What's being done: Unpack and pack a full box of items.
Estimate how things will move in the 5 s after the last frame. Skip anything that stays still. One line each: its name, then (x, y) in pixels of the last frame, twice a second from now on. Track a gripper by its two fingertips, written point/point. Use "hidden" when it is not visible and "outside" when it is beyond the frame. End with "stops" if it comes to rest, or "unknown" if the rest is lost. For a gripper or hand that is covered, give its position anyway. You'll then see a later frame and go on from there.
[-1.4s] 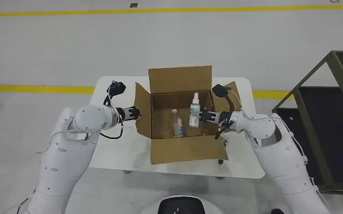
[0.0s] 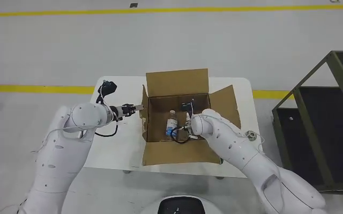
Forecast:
white spray bottle: (188, 125) (185, 127) (182, 129) (181, 130) (178, 131) stops
clear bottle with blue label: (171, 126) (167, 126) (163, 126) (160, 126) stops
robot's left gripper: (120, 114)/(144, 107) (119, 113)/(144, 106) (118, 113)/(143, 105) (119, 111)/(143, 103) (121, 107)/(144, 98) stops
robot's right gripper: (186, 129)/(193, 128) (177, 128)/(184, 127) (168, 133)/(179, 132) (157, 115)/(181, 113) (229, 96)/(241, 94) (274, 131)/(274, 131) (259, 140)/(259, 140) (235, 139)/(246, 141) (222, 141)/(237, 143) (216, 142)/(245, 144) (214, 147)/(242, 150)

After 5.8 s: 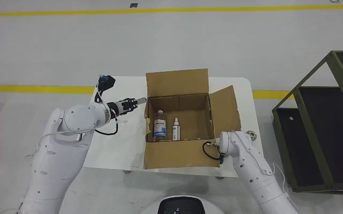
green-handled adjustable wrench: (223, 150) (223, 150) (223, 151) (232, 143) (241, 135) (239, 124) (237, 114) (235, 104) (208, 109) (185, 114) (186, 124)
robot's right gripper: (215, 149)/(230, 151) (216, 150)/(231, 151) (220, 150)/(225, 150) (225, 146)/(225, 146) (240, 135)/(241, 135) (252, 119)/(252, 119) (249, 110)/(249, 110) (233, 105)/(234, 105) (207, 111)/(207, 111) (184, 115)/(185, 115) (186, 125)/(187, 125)

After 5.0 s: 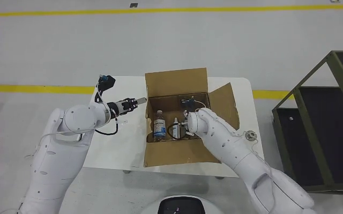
robot's left gripper: (124, 108)/(147, 100) (124, 108)/(147, 100) (124, 108)/(147, 100) (124, 108)/(147, 100) (124, 108)/(147, 100) (124, 108)/(147, 100) (124, 108)/(147, 100) (120, 102)/(142, 93) stops
robot's right gripper: (186, 125)/(187, 125) (182, 129)/(183, 129) (176, 130)/(180, 130) (166, 115)/(190, 115) (199, 72)/(210, 74) (204, 73)/(204, 73) (200, 71)/(201, 71) (195, 50)/(195, 50) (201, 50)/(201, 50) (233, 65)/(233, 65) (254, 84)/(254, 84)

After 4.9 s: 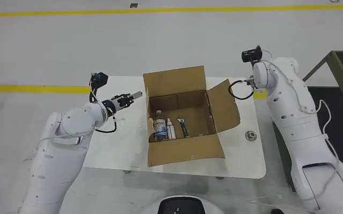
round metal flange: (251, 136) (251, 136) (251, 136) (251, 136) (251, 136) (251, 136) (251, 136) (251, 136) (251, 136) (250, 128) (251, 100)
robot's right gripper: (253, 83)/(254, 83) (253, 90)/(253, 90) (261, 117)/(263, 116) (262, 124)/(262, 124) (257, 133)/(257, 133) (249, 133)/(261, 131) (248, 135)/(260, 133) (247, 137)/(258, 136) (246, 137)/(257, 135) (248, 132)/(252, 132) (260, 92)/(264, 93)

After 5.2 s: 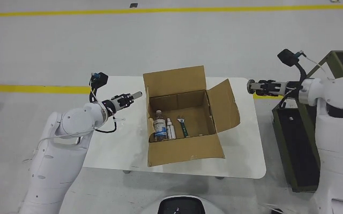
round metal flange: (251, 87) (203, 104) (197, 110) (192, 115) (192, 124) stops
robot's right gripper: (251, 87)/(254, 88) (202, 106)/(206, 105) (197, 110)/(201, 109) (189, 119)/(193, 117) (191, 127)/(195, 126) (183, 125)/(200, 121) (178, 85)/(199, 87) (190, 83)/(191, 83) (194, 77)/(194, 77) (263, 75)/(263, 75) (214, 92)/(214, 92)

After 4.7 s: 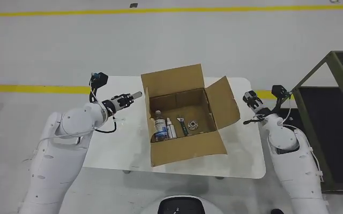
cardboard box: (182, 115) (177, 116) (177, 116) (177, 116) (173, 118) (167, 120) (166, 120) (166, 120) (165, 123) stops
green-handled adjustable wrench: (183, 126) (181, 127) (181, 127) (181, 127) (178, 129) (173, 131) stops
robot's left gripper: (120, 102)/(142, 93) (120, 102)/(142, 93) (123, 105)/(144, 106) (148, 110)/(149, 110) (157, 118)/(157, 118) (144, 109)/(151, 111) (120, 100)/(147, 103) (108, 103)/(135, 104) (98, 107)/(124, 105) (98, 107)/(124, 105) (107, 112)/(132, 121)
robot's right gripper: (245, 92)/(245, 93) (199, 99)/(199, 99) (196, 98)/(196, 98) (214, 98)/(214, 98) (203, 109)/(203, 109) (202, 113)/(203, 113) (210, 88)/(210, 88) (196, 83)/(196, 83) (189, 86)/(189, 86) (183, 100)/(183, 100) (178, 104)/(178, 104)

